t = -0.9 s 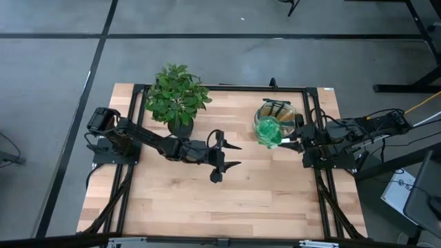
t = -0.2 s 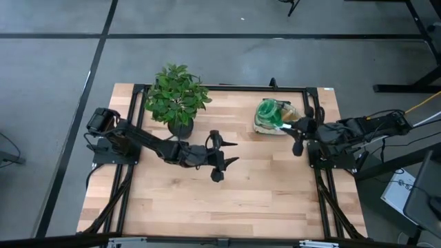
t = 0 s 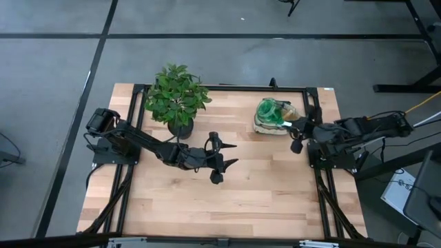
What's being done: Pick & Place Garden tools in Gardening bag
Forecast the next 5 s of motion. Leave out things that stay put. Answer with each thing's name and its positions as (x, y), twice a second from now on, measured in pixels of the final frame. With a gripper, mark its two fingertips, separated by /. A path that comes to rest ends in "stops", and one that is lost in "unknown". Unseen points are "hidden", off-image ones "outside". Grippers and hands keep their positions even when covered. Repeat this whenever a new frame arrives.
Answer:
green spray bottle: (271, 114) (274, 102) (278, 103) (280, 108) (279, 113) (279, 114) (280, 116) (281, 118) stops
robot's left gripper: (237, 146)/(238, 159) (236, 147)/(237, 159) (236, 147)/(237, 159) (236, 147)/(236, 159) (236, 147)/(237, 159) (236, 147)/(237, 159) (236, 147)/(237, 159) (236, 146)/(237, 158) (217, 157)/(216, 170) (199, 153)/(198, 166) (199, 154)/(198, 168)
robot's right gripper: (283, 125)/(283, 123) (286, 114)/(287, 112) (287, 116)/(289, 115) (282, 123)/(286, 121) (274, 129)/(282, 123) (284, 107)/(292, 103) (279, 120)/(282, 118) (279, 122)/(281, 119) (275, 144)/(276, 140) (275, 174)/(273, 170) (274, 172)/(272, 168)

